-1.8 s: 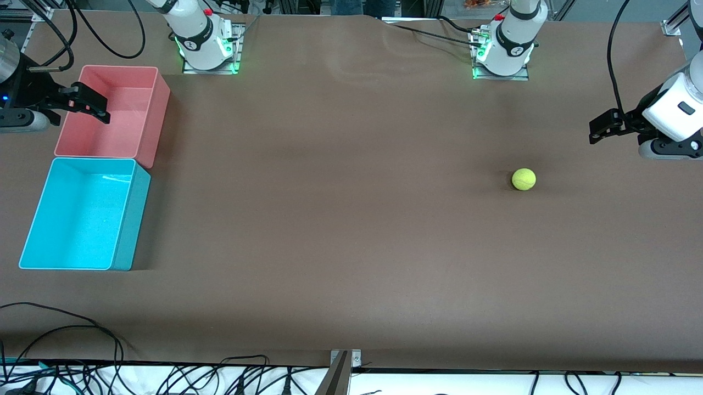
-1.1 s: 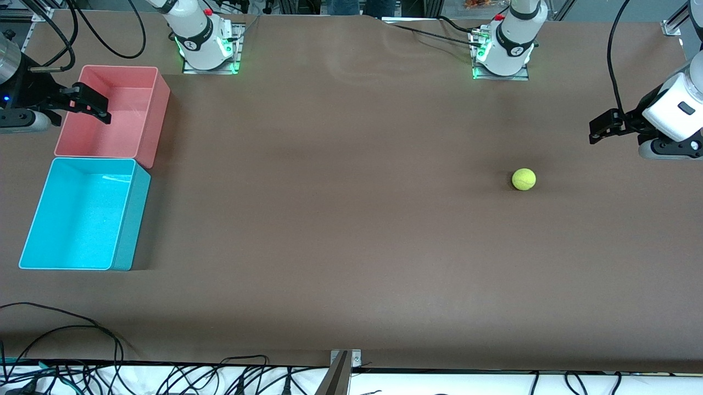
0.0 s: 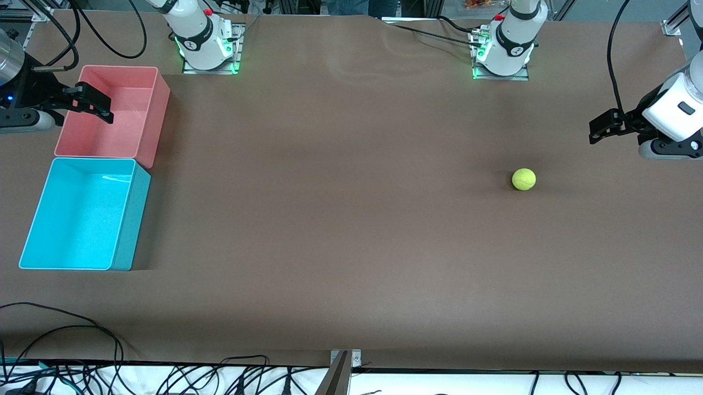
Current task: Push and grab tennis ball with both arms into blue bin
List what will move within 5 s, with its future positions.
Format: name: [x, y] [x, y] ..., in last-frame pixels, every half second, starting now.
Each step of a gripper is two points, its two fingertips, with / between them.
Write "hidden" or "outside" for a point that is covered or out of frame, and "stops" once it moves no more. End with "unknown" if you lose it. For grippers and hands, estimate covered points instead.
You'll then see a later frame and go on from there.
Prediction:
robot's left gripper: [598, 135]/[643, 136] [597, 135]/[643, 136] [597, 135]/[639, 136] [596, 135]/[638, 136] [596, 135]/[638, 136] [595, 135]/[638, 136] [595, 135]/[638, 136] [595, 135]/[638, 136] [597, 135]/[640, 136] [601, 141]/[642, 142] [605, 148]/[621, 146]

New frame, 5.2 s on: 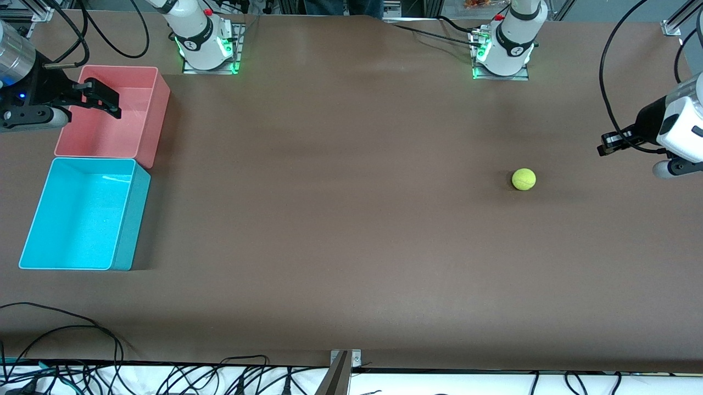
yellow-green tennis ball: [524, 179] [524, 179] [524, 179] [524, 179] [524, 179] [524, 179] [524, 179] [493, 177] [415, 173] [339, 165] [265, 155]
robot's left gripper: [603, 147]/[609, 146] [603, 148]/[603, 148] [596, 167]/[596, 167] [569, 178]/[569, 178] [550, 179]/[550, 178] [549, 176]/[549, 175] [584, 171]/[584, 170] [543, 177]/[543, 177] [514, 172]/[514, 172] [562, 178]/[562, 178] [601, 182]/[603, 181]

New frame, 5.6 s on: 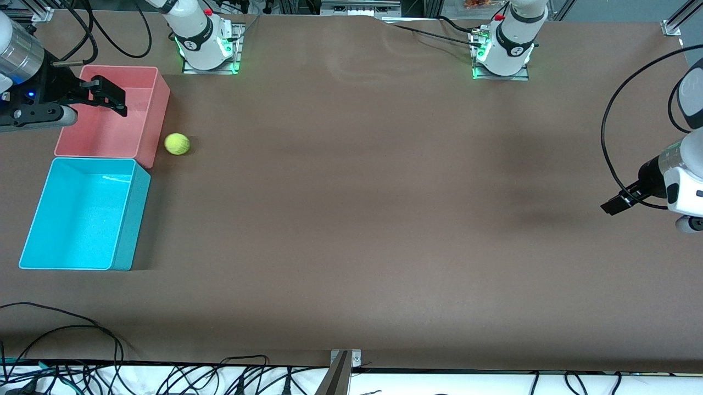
yellow-green tennis ball: [177, 144] [176, 136] [189, 132] [195, 129] [198, 128] [198, 128] [198, 128] [198, 128] [197, 128] [197, 128] [181, 136]
robot's left gripper: [610, 205]/[639, 185] [612, 199]/[654, 188] [615, 187]/[658, 180] [619, 184]/[662, 177] [625, 181]/[669, 172] [608, 160]/[654, 152] [608, 155]/[653, 150] stops
robot's right gripper: [78, 116]/[123, 112] [78, 116]/[124, 111] [91, 114]/[136, 107] [95, 112]/[139, 106] [111, 114]/[150, 111] [147, 126]/[179, 123] [167, 120]/[195, 117] [178, 125]/[205, 123] [184, 129]/[210, 127] [190, 129]/[208, 127] [173, 136]/[193, 134]

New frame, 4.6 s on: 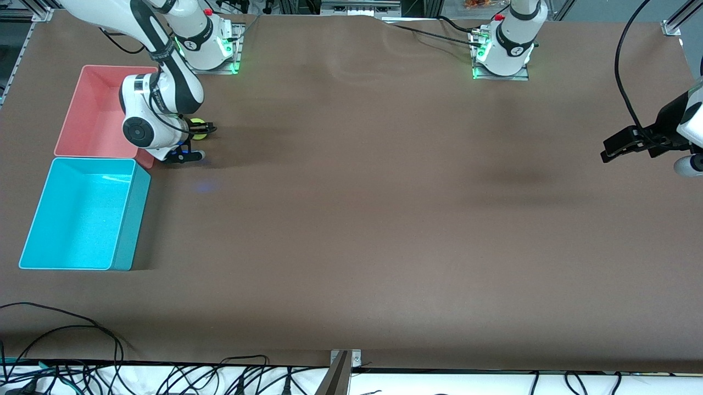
yellow-green tennis ball: [197, 128] [174, 139] [137, 155] [103, 176] [106, 181] [111, 183] [116, 185] stops
robot's right gripper: [189, 130]/[207, 128] [167, 139]/[188, 137] [126, 155]/[150, 153] [95, 180]/[117, 177] [102, 181]/[122, 179] [112, 184]/[131, 181] [101, 186]/[129, 183] [83, 184]/[112, 181] [52, 175]/[87, 170] [52, 169]/[96, 163] [28, 129]/[77, 122]

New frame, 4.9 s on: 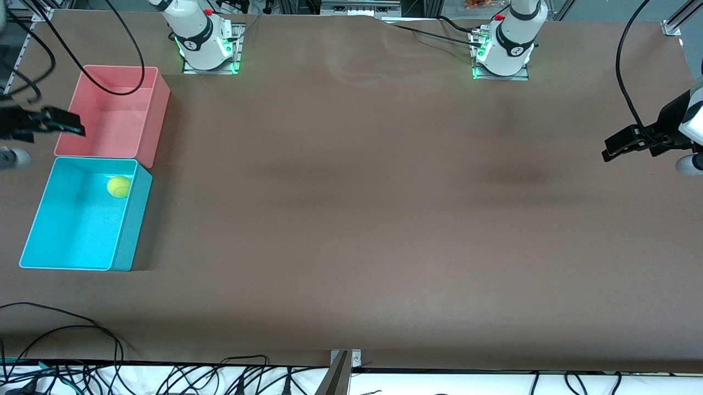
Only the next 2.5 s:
robot's right gripper: [34, 137]/[82, 131] [40, 125]/[87, 121] [55, 126]/[97, 123] [51, 126]/[94, 124] [48, 132]/[92, 130] [48, 133]/[92, 131]

